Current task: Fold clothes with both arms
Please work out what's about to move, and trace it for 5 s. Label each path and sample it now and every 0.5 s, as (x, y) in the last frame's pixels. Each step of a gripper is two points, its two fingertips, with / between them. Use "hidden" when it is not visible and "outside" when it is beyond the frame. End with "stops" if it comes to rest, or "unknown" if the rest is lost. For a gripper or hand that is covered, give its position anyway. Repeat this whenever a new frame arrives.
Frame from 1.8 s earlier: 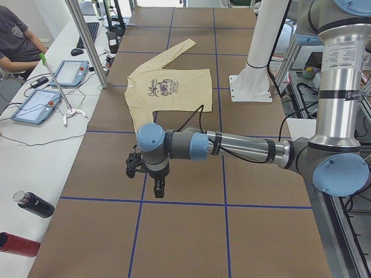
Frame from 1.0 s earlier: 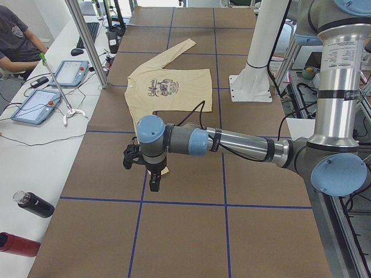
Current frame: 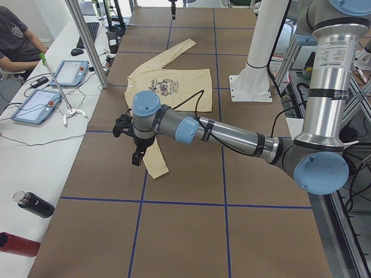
robot's right gripper: (175, 20)/(175, 16) (181, 27)/(179, 23) (184, 33)/(183, 29) (188, 37)/(186, 33) (190, 41)/(188, 37) (191, 41)/(189, 37) (192, 42)/(190, 38) (192, 43)/(190, 39) (192, 43)/(191, 41) (189, 40)/(189, 40) (180, 38)/(180, 37)

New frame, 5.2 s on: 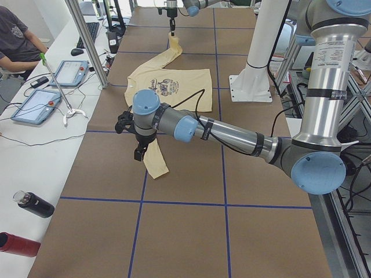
robot's left gripper: (141, 158)/(150, 141) (141, 157)/(149, 140) (140, 158)/(149, 141) (140, 160)/(148, 143) (138, 162)/(147, 145) (132, 161)/(140, 144) (128, 160)/(136, 142) (126, 158)/(134, 140) (125, 157)/(133, 139) (129, 154)/(135, 137) (143, 161)/(146, 144)
robot's right gripper: (174, 36)/(174, 36) (161, 35)/(161, 35) (147, 36)/(147, 36) (141, 47)/(141, 47) (145, 59)/(145, 59) (148, 75)/(148, 75) (144, 85)/(144, 85) (142, 88)/(141, 87) (142, 89)/(140, 82) (147, 81)/(147, 74) (158, 70)/(159, 63)

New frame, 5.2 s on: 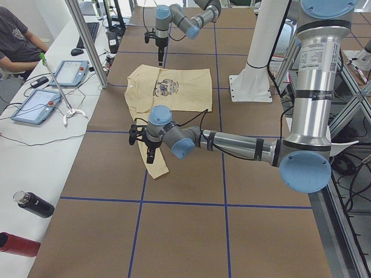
yellow long-sleeve printed shirt: (162, 101) (162, 101) (162, 101) (162, 101) (162, 101) (162, 101) (163, 100) (163, 98) (163, 97) (164, 94) (165, 91)
robot's left gripper: (148, 161)/(150, 145) (154, 172)/(155, 156) (156, 180)/(157, 165) (157, 181)/(159, 167) (159, 179)/(160, 168) (159, 177)/(160, 170) (159, 172)/(159, 171) (160, 158)/(160, 157) (150, 134)/(150, 134) (145, 95)/(145, 95) (146, 55)/(146, 55)
robot's right gripper: (161, 65)/(161, 58) (162, 56)/(162, 49) (166, 48)/(166, 40) (167, 46)/(166, 39) (167, 46)/(166, 39) (167, 46)/(166, 39) (166, 45)/(166, 38) (165, 44)/(165, 37) (166, 42)/(166, 35) (168, 37)/(168, 31) (169, 37)/(169, 30)

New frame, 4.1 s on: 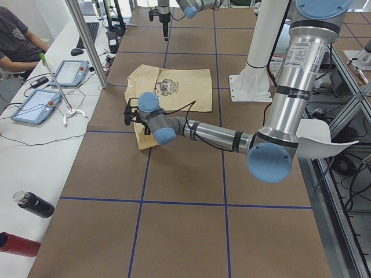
yellow long-sleeve printed shirt: (163, 97) (164, 94) (165, 91) stops
robot's left gripper: (148, 128)/(148, 128) (145, 88)/(145, 88) (147, 50)/(147, 49) (150, 34)/(150, 34) (147, 36)/(147, 36) (145, 43)/(145, 43) (152, 50)/(152, 49) (157, 59)/(157, 59) (160, 66)/(160, 66) (160, 64)/(160, 64) (160, 61)/(160, 61)

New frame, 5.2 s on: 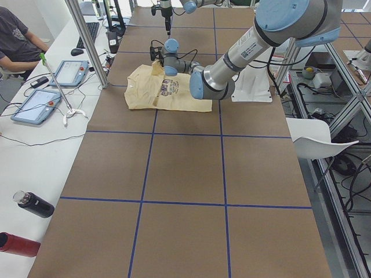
robot's left gripper: (160, 61)/(160, 61) (159, 62)/(159, 62) (158, 62)/(158, 61) (153, 68)/(153, 68) (151, 73)/(151, 73) (154, 72)/(154, 72) (157, 74)/(158, 72) (160, 79)/(163, 68) (167, 80)/(169, 68) (177, 93)/(179, 81) (183, 101)/(185, 88)
robot's right gripper: (170, 35)/(170, 29) (170, 35)/(170, 29) (169, 35)/(170, 29) (169, 34)/(169, 28) (168, 34)/(169, 28) (168, 34)/(168, 28) (167, 33)/(168, 27) (167, 33)/(168, 27) (169, 35)/(170, 30) (178, 49)/(180, 44) (192, 62)/(193, 57)

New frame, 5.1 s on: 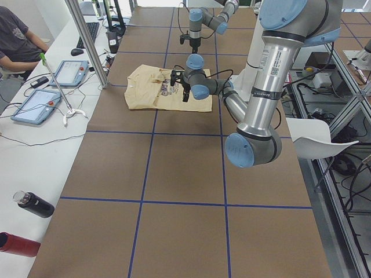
robot's left gripper: (184, 101)/(185, 88) (185, 101)/(186, 88) (186, 100)/(187, 88) (186, 101)/(188, 88) (186, 101)/(188, 89) (186, 101)/(188, 89) (187, 101)/(188, 89) (197, 105)/(197, 93) (204, 111)/(204, 101) (209, 112)/(209, 104) (211, 112)/(210, 105)
robot's right gripper: (194, 64)/(195, 58) (203, 70)/(204, 63) (206, 72)/(207, 65) (207, 72)/(208, 65) (208, 73)/(209, 67) (209, 72)/(209, 70) (209, 70)/(209, 70) stops

